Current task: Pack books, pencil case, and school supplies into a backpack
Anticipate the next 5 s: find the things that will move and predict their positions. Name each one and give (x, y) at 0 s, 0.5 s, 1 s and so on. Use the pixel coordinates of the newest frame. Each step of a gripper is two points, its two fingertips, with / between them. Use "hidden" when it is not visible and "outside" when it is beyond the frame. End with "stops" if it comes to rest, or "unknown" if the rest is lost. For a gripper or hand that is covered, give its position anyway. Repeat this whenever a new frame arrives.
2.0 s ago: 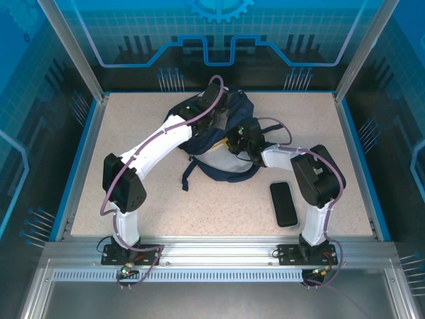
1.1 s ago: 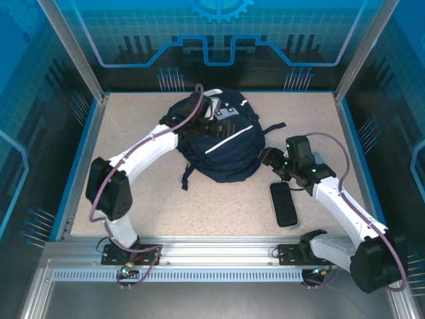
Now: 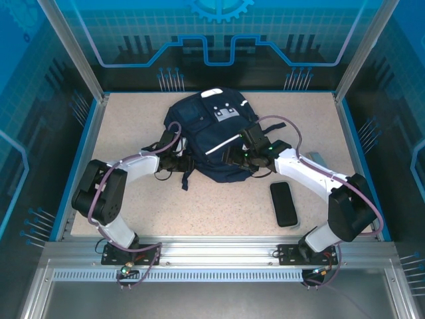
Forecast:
left gripper: (196, 161)/(193, 164) (195, 161)/(193, 164) (193, 161)/(192, 163) (192, 160)/(191, 162) (199, 166)/(198, 168) (211, 174)/(210, 176) (210, 167)/(207, 171) (194, 160)/(187, 168) (184, 157)/(175, 170) (184, 158)/(175, 175) (187, 161)/(183, 175)
right gripper: (223, 156)/(228, 163) (224, 157)/(228, 164) (224, 164)/(228, 169) (228, 168)/(230, 171) (228, 170)/(230, 173) (228, 171)/(230, 174) (225, 173)/(228, 176) (203, 168)/(207, 172) (188, 163)/(192, 168) (184, 161)/(188, 165) (183, 161)/(187, 165)

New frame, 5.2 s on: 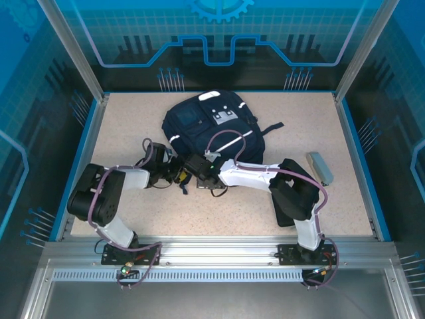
navy blue backpack: (215, 137) (215, 137) (215, 137) (213, 137) (210, 137) (203, 140) (197, 139) stops
left gripper: (189, 163)/(185, 175) (192, 163)/(190, 167) (192, 163)/(190, 166) (187, 162)/(185, 165) (182, 160)/(180, 164) (163, 149)/(159, 154) (158, 152)/(148, 167) (166, 160)/(159, 177) (170, 162)/(166, 175) (171, 166)/(167, 175) (171, 169)/(168, 174)
right gripper: (184, 163)/(187, 165) (197, 167)/(200, 169) (220, 159)/(222, 163) (223, 156)/(225, 159) (226, 152)/(229, 156) (206, 149)/(208, 153) (183, 147)/(185, 151) (174, 149)/(177, 153) (172, 151)/(175, 155) (172, 157)/(174, 161) (179, 163)/(182, 166)

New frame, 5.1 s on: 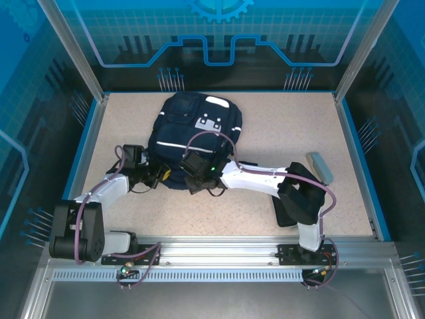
navy blue backpack: (194, 139) (194, 139) (195, 140) (195, 140) (206, 145) (208, 146) (207, 146) (206, 146) (204, 145) stops
left gripper: (171, 170)/(169, 174) (170, 168)/(166, 175) (168, 166)/(162, 177) (167, 164)/(159, 178) (198, 156)/(195, 162) (226, 163)/(222, 168) (234, 164)/(229, 170) (234, 164)/(229, 168) (227, 164)/(225, 166) (221, 163)/(218, 165) (220, 163)/(218, 165)
right gripper: (181, 164)/(183, 167) (198, 153)/(200, 157) (215, 142)/(216, 146) (232, 131)/(232, 135) (242, 145)/(243, 150) (256, 152)/(260, 158) (262, 154)/(269, 161) (261, 155)/(272, 164) (249, 149)/(261, 159) (233, 138)/(241, 146) (229, 138)/(237, 144)

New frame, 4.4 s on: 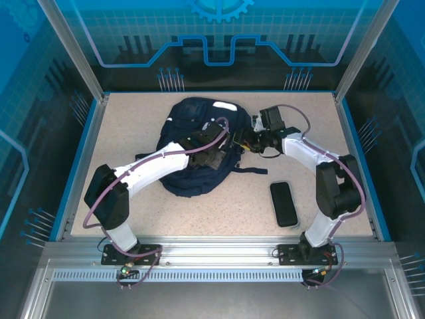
navy blue backpack: (203, 145) (203, 145) (203, 145) (203, 145) (204, 145) (208, 148) (212, 147) (213, 146) (221, 148) (224, 145) (224, 144)
left gripper: (221, 163)/(218, 165) (221, 163)/(218, 165) (220, 163)/(218, 165) (221, 163)/(218, 165) (222, 163)/(220, 165) (232, 156)/(230, 158) (229, 162)/(226, 165) (230, 163)/(227, 166) (228, 163)/(225, 166) (228, 159)/(226, 162) (226, 156)/(225, 158)
right gripper: (234, 138)/(242, 147) (230, 138)/(238, 145) (230, 141)/(235, 146) (230, 147)/(232, 151) (228, 160)/(230, 164) (236, 162)/(238, 165) (245, 154)/(247, 156) (246, 154)/(248, 156) (246, 164)/(249, 167) stops

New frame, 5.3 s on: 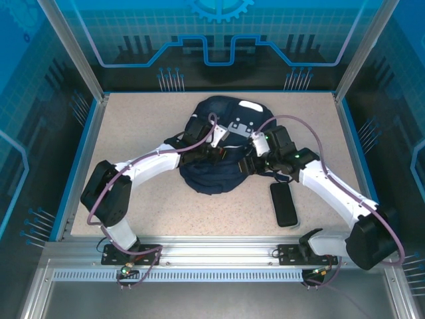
navy blue backpack: (224, 144) (219, 143) (213, 143) (206, 142) (205, 142) (205, 142) (205, 142) (206, 142) (209, 143) (215, 145) (223, 146)
left gripper: (224, 154)/(223, 156) (217, 155)/(215, 158) (210, 159)/(208, 163) (208, 170)/(206, 175) (212, 171)/(209, 176) (213, 170)/(211, 174) (210, 169)/(208, 172) (206, 169)/(204, 172) (210, 171)/(208, 174) (221, 175)/(219, 177) (238, 175)/(236, 178)
right gripper: (239, 164)/(242, 169) (228, 156)/(236, 163) (216, 150)/(227, 158) (204, 154)/(216, 161) (215, 153)/(226, 161) (221, 158)/(229, 164) (224, 161)/(230, 166) (225, 163)/(229, 167) (231, 159)/(233, 163) (239, 151)/(241, 155) (242, 163)/(249, 171)

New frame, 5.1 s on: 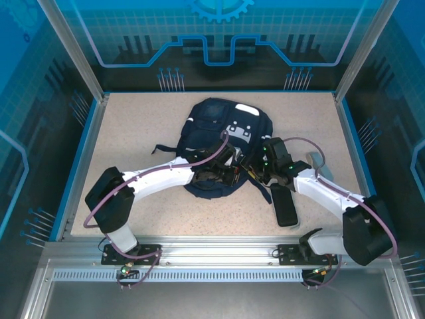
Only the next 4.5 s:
navy blue backpack: (224, 146) (223, 146) (225, 145) (226, 143) (229, 145) (232, 148) (234, 148) (235, 146) (226, 144) (212, 142)
left gripper: (238, 175)/(236, 178) (237, 176)/(235, 179) (217, 173)/(215, 176) (209, 168)/(208, 170) (219, 172)/(217, 175) (228, 176)/(226, 179) (224, 172)/(222, 175) (211, 161)/(209, 164) (196, 155)/(194, 158) (182, 152)/(180, 155)
right gripper: (241, 164)/(249, 172) (238, 167)/(242, 172) (245, 162)/(248, 165) (249, 153)/(251, 156) (247, 158)/(250, 161) (245, 163)/(248, 167) (245, 165)/(248, 168) (247, 164)/(250, 168) (237, 161)/(242, 166) (220, 157)/(227, 163)

